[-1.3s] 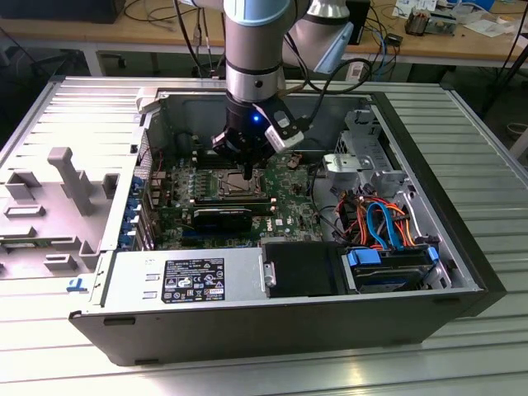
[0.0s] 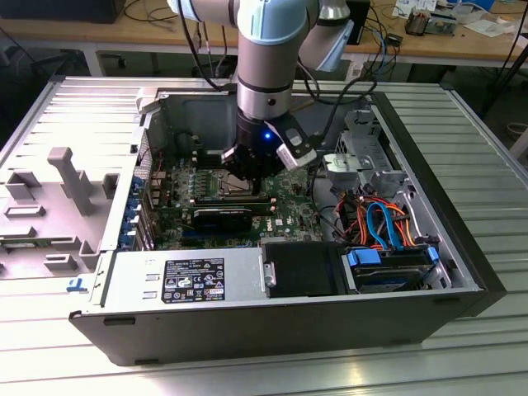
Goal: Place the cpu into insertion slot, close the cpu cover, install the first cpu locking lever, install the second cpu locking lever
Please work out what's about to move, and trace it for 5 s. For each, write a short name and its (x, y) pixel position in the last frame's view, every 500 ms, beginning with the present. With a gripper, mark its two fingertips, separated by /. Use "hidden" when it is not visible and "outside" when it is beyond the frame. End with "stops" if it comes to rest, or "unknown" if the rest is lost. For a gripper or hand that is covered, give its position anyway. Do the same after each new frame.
gripper: (256, 189)/(256, 189) (255, 193)/(255, 193) (253, 195)/(253, 195) (249, 196)/(249, 196) (245, 196)/(245, 196) (239, 196)/(239, 196) (234, 196)/(234, 196) (229, 198)/(228, 198) (227, 198)/(227, 198) (222, 198)/(221, 198) (217, 194)/(217, 194)

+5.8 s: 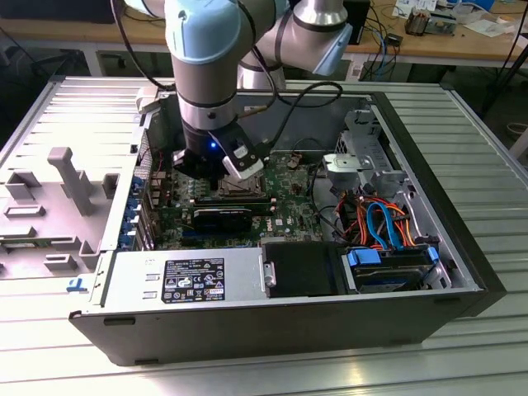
gripper: (215, 186)/(215, 186) (215, 175)/(215, 175) (218, 169)/(218, 169) (225, 170)/(225, 170) (229, 177)/(228, 177) (229, 182)/(229, 183) (229, 186)/(229, 186) (229, 190)/(228, 190) (225, 193)/(224, 193) (220, 194)/(219, 194) (218, 195)/(218, 195)

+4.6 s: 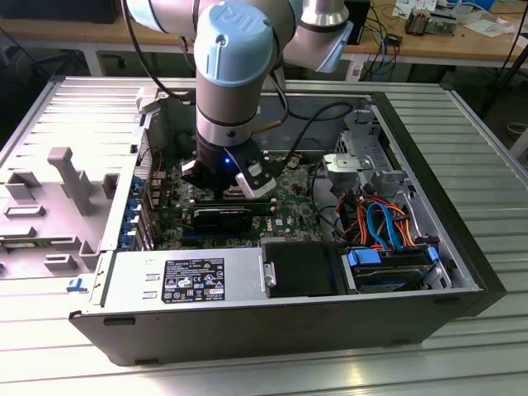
gripper: (219, 194)/(219, 194) (218, 195)/(218, 195) (218, 197)/(218, 197) (218, 197)/(217, 197) (218, 197)/(217, 197) (217, 196)/(217, 196) (217, 196)/(217, 196) (217, 196)/(217, 196) (217, 195)/(217, 195) (220, 190)/(219, 190) (228, 186)/(228, 186)

